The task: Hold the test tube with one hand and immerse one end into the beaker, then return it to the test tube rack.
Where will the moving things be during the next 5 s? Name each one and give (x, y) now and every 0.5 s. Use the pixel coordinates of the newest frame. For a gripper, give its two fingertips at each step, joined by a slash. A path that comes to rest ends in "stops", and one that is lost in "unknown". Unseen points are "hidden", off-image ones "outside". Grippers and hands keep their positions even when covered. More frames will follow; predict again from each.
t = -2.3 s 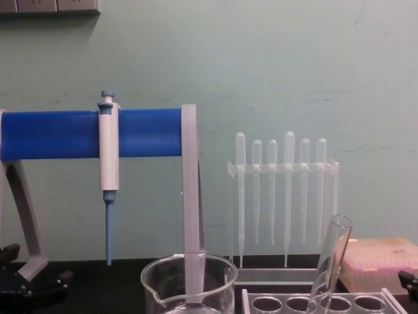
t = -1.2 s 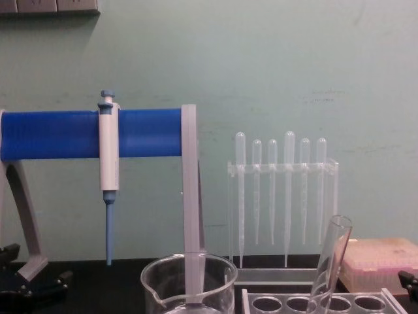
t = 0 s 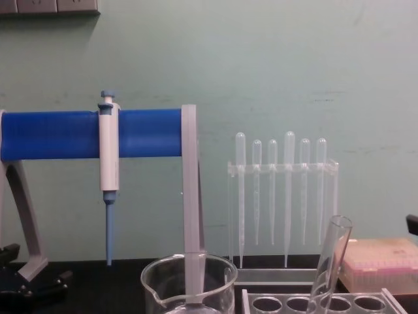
glass test tube with clear liquid: (321, 292) (321, 292) (321, 292) (321, 292) (321, 292) (321, 292) (322, 292) (324, 291) (326, 282) (328, 236) (325, 192)
robot's right gripper: (413, 225)/outside outside outside/(413, 271) (349, 304)/(361, 255) (317, 285)/(334, 241) (306, 285)/(324, 242) (308, 276)/(321, 246) (315, 265)/(320, 254) (318, 262)/(322, 252) (320, 199)/(322, 191) (316, 148)/(317, 142)

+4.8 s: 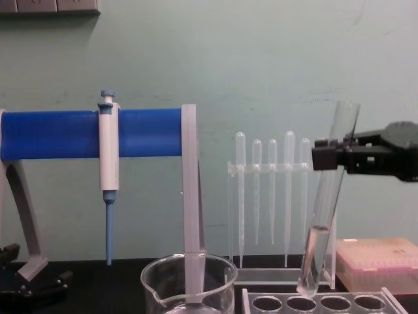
glass test tube with clear liquid: (327, 200) (321, 181) stops
robot's right gripper: (318, 160)/(320, 154) (311, 142)/(312, 136) stops

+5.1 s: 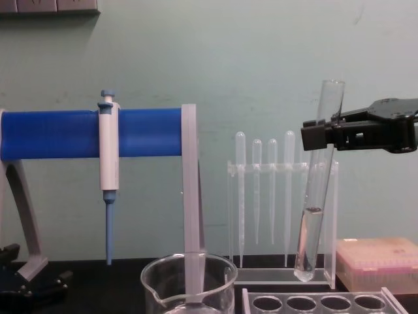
glass test tube with clear liquid: (319, 181) (319, 181) (319, 181) (319, 181) (319, 181) (314, 176) (307, 169) (288, 158) (229, 149) (200, 180) (199, 222)
robot's right gripper: (308, 141)/(310, 136) (308, 141)/(310, 136) (308, 141)/(310, 136) (308, 141)/(310, 136) (308, 141)/(310, 136) (308, 141)/(310, 136) (308, 141)/(310, 136) (281, 116)/(283, 111) (208, 104)/(211, 99) (186, 145)/(189, 139) (185, 191)/(188, 183)

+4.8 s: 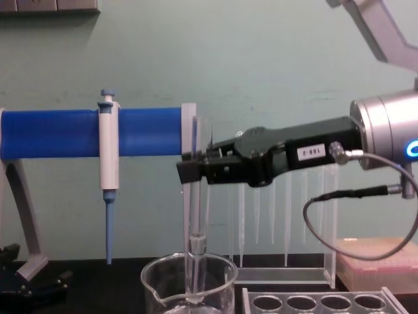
glass test tube with clear liquid: (199, 211) (201, 236) (205, 255) (206, 270) (205, 277) (203, 280) stops
robot's right gripper: (185, 172)/(189, 165) (185, 208)/(188, 199) (190, 226)/(193, 217) (191, 242)/(194, 232) (190, 251)/(194, 241) stops

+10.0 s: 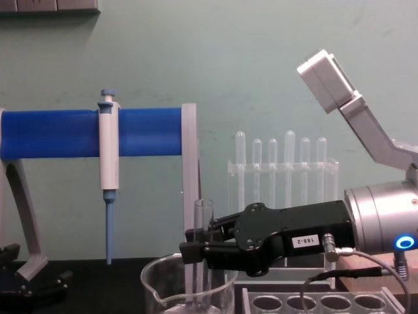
glass test tube with clear liquid: (202, 280) (202, 280) (201, 260) (204, 192) (221, 159) (286, 169) (332, 194) (332, 225) (327, 248) (323, 266) (321, 275)
robot's right gripper: (187, 252)/(191, 242) (187, 252)/(191, 242) (187, 225)/(191, 216) (194, 148)/(198, 140) (207, 123)/(211, 117) (283, 117)/(285, 110) (328, 162)/(329, 153) (323, 189)/(325, 181) (317, 219)/(319, 210) (312, 238)/(314, 229) (310, 248)/(312, 238)

